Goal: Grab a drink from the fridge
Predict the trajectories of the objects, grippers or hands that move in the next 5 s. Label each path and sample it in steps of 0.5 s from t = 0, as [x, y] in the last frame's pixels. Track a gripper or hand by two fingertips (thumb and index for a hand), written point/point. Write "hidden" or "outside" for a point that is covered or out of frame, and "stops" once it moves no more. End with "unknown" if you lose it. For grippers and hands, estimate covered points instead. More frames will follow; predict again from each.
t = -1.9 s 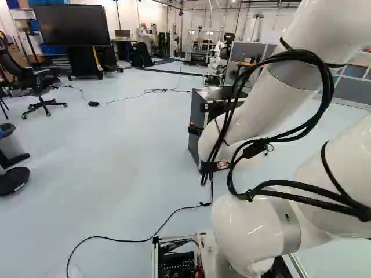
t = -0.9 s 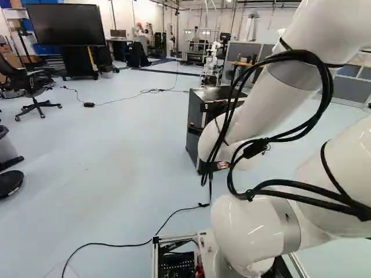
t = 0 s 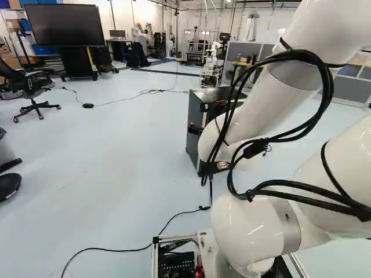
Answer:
black mini fridge door: [225, 137] [227, 140] [231, 144] [228, 145] stops
robot's right gripper: [192, 125]/[217, 124] [192, 125]/[217, 124] [192, 125]/[217, 124] [192, 125]/[217, 124] [192, 125]/[217, 124] [189, 122]/[213, 121] [184, 119]/[208, 119] [181, 119]/[205, 120] [177, 119]/[201, 122] [174, 118]/[198, 123] [176, 119]/[199, 125]

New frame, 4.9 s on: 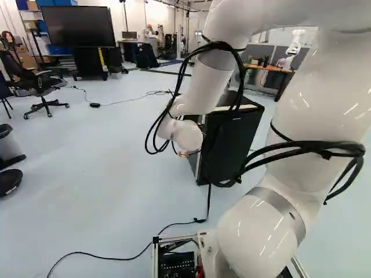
robot's right gripper: [175, 119]/[198, 125] [183, 121]/[205, 129] [190, 123]/[211, 132] [193, 123]/[213, 133] [193, 123]/[211, 132] [196, 120]/[213, 130] [200, 118]/[217, 129] [203, 116]/[219, 127] [206, 116]/[222, 127] [208, 117]/[224, 128] [210, 121]/[228, 132]

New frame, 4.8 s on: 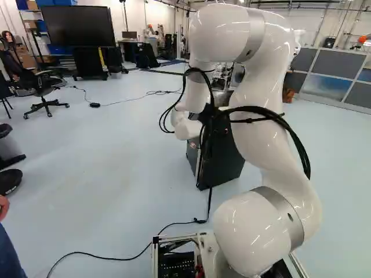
black mini fridge door: [228, 148] [229, 149] [229, 149] [231, 150] [237, 153] [244, 156] [248, 158] stops
hand on the left: [0, 204]/[1, 220] [0, 204]/[1, 219] [0, 203]/[1, 219] [0, 202]/[1, 219] [0, 199]/[7, 217] [0, 195]/[16, 214] [0, 196]/[19, 215] [0, 198]/[17, 219] [0, 199]/[16, 220] [0, 198]/[17, 219] [0, 197]/[19, 218]
robot's right gripper: [209, 119]/[226, 130] [209, 121]/[227, 132] [206, 118]/[223, 129] [215, 121]/[231, 133] [229, 133]/[242, 150] [239, 139]/[251, 157] [250, 141]/[262, 160] [247, 145]/[262, 165] [238, 143]/[253, 163] [238, 137]/[252, 156] [242, 131]/[255, 151]

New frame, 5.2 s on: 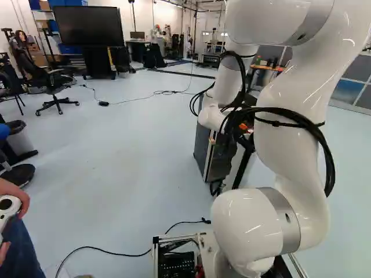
black mini fridge door: [247, 158] [250, 160] [264, 166] [273, 166] [277, 166] [280, 165] [282, 165] [284, 164] [287, 163] stops
robot's right gripper: [245, 129]/[257, 149] [257, 134]/[265, 155] [269, 140]/[273, 162] [271, 139]/[275, 161] [276, 131]/[284, 153] [283, 126]/[293, 146] [293, 126]/[301, 147] [303, 127]/[309, 148] [312, 127]/[318, 148] [315, 128]/[321, 149] [312, 131]/[319, 153]

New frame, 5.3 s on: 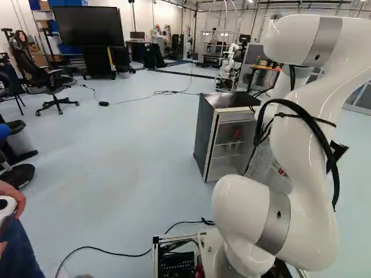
hand on the left: [0, 197]/[16, 218] [0, 198]/[14, 219] [0, 198]/[14, 219] [0, 197]/[15, 218] [4, 206]/[19, 222] [15, 227]/[30, 229] [25, 248]/[42, 237] [34, 264]/[50, 245] [40, 275]/[53, 256] [43, 277]/[55, 261] [44, 277]/[55, 265]
hand on the right: [0, 233]/[6, 242] [0, 233]/[5, 243] [0, 233]/[6, 243] [0, 232]/[7, 242] [3, 238]/[11, 247] [9, 253]/[20, 256] [16, 268]/[30, 264] [20, 277]/[36, 269] outside outside outside
robot's right gripper: [309, 130]/[318, 153] [300, 125]/[315, 146] [294, 118]/[313, 137] [291, 115]/[314, 133] [285, 114]/[311, 129] [272, 115]/[298, 127] [260, 117]/[285, 125] [249, 121]/[273, 127] [242, 125]/[265, 130] [239, 129]/[261, 134] [232, 129]/[252, 132]

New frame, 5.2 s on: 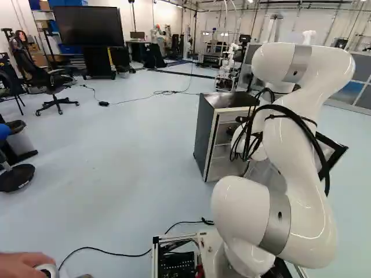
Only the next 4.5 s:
hand on the left: [44, 277]/[56, 266] [42, 264]/[48, 244] [37, 238]/[46, 225] [33, 236]/[46, 222] [27, 239]/[39, 243] [21, 242]/[34, 245] [17, 244]/[31, 247] stops
hand on the right: outside outside [35, 253]/[56, 269] [30, 250]/[50, 266] [21, 253]/[43, 269] [16, 255]/[39, 271] [12, 257]/[36, 273] stops
robot's right gripper: [229, 129]/[249, 131] [226, 131]/[245, 133] [226, 133]/[244, 136] [225, 136]/[243, 138] [225, 136]/[243, 139] [225, 134]/[242, 137] [226, 134]/[243, 137] [228, 134]/[244, 137] stops

